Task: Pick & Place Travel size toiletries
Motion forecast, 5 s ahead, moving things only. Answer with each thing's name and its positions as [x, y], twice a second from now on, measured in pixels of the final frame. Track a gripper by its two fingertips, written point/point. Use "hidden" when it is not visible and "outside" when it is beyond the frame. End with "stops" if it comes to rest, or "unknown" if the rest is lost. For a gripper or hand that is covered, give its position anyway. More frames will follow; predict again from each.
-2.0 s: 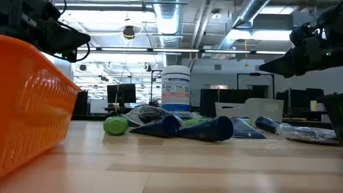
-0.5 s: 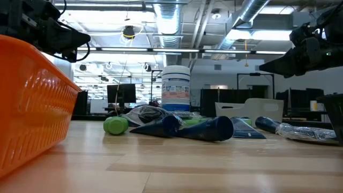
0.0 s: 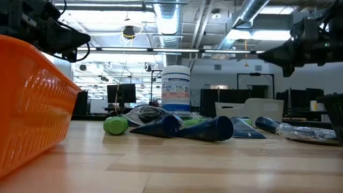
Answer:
dark blue tube: [272, 125] [272, 125] [272, 125] [272, 125] [272, 125] [272, 125] [272, 125] [272, 125] [272, 123] [272, 113] [280, 85]
robot's left gripper: [89, 37]/[89, 37] [89, 23]/[89, 23] [88, 19]/[88, 19] stops
robot's right gripper: [258, 57]/[258, 57] [258, 50]/[258, 50] [259, 50]/[259, 60] [252, 83]/[257, 89] [262, 101]/[270, 102] [262, 95]/[278, 98] [261, 111]/[279, 114] [267, 140]/[283, 137] [267, 132]/[273, 131] [265, 122]/[268, 122] [265, 91]/[267, 93]

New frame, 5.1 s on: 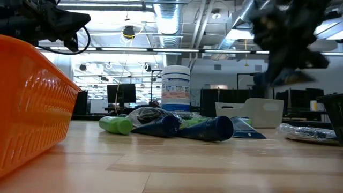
dark blue tube: [281, 78] [305, 10] hidden hidden hidden [342, 79] [341, 90] [341, 90] [340, 86] [340, 76] hidden
robot's right gripper: [270, 82]/[272, 84] [318, 1]/[320, 7] outside outside outside outside outside outside outside outside outside

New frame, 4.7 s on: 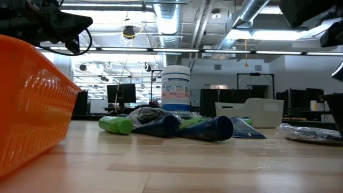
dark blue tube: [243, 129] [243, 129] [243, 129] [243, 129] [243, 129] [243, 129] [243, 129] [243, 129] [246, 129] [249, 129] [251, 130]
black plastic basket: [337, 114] [337, 114] [338, 113] [339, 110] [342, 106] stops
robot's right gripper: outside outside outside outside outside [283, 45]/[282, 45] [229, 75]/[244, 76] [230, 109]/[248, 108] [228, 127]/[248, 127] [228, 127]/[243, 127] [231, 145]/[243, 144]

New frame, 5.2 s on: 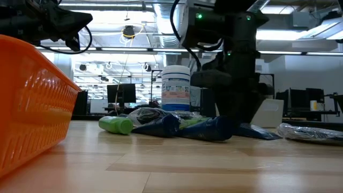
dark blue tube: [251, 130] [248, 126] [248, 73] hidden hidden hidden hidden hidden hidden hidden hidden
robot's left gripper: [92, 18]/[92, 18] [92, 17]/[92, 17] [92, 17]/[92, 17] [92, 17]/[92, 17] [92, 18]/[92, 18] [93, 21]/[93, 21] [94, 21]/[94, 21] [94, 22]/[94, 22] [94, 22]/[94, 22] [94, 22]/[94, 22] [97, 26]/[97, 26]
robot's right gripper: [233, 145]/[244, 143] [233, 133]/[237, 133] [236, 82]/[239, 83] outside outside outside outside outside [214, 71]/[225, 80] [204, 96]/[219, 100] [197, 125]/[213, 126]

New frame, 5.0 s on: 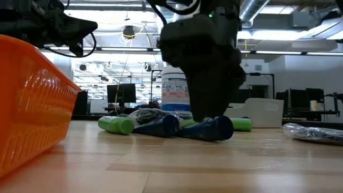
dark blue tube: [207, 130] [210, 129] [220, 128] [262, 51] hidden hidden hidden hidden hidden hidden hidden
robot's left gripper: [97, 26]/[97, 26] [98, 28]/[98, 27] [97, 16]/[97, 16] outside outside stops
robot's right gripper: [197, 125]/[213, 126] [203, 147]/[217, 144] [223, 141]/[227, 140] [255, 59]/[258, 64] outside outside outside outside outside outside outside

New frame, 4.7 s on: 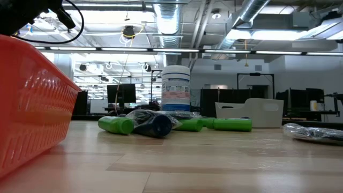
dark blue tube: [236, 123] [236, 123] [236, 123] [236, 123] [236, 123] [236, 123] [236, 123] [236, 123] [236, 122] [236, 106] [240, 62]
black plastic basket: [342, 99] [341, 103] [339, 107] stops
robot's right gripper: outside outside outside outside [268, 63]/[266, 63] [239, 95]/[234, 89] [235, 100]/[230, 96] [239, 119]/[234, 114] [244, 131]/[239, 127] [242, 117]/[239, 115] [254, 59]/[252, 62]

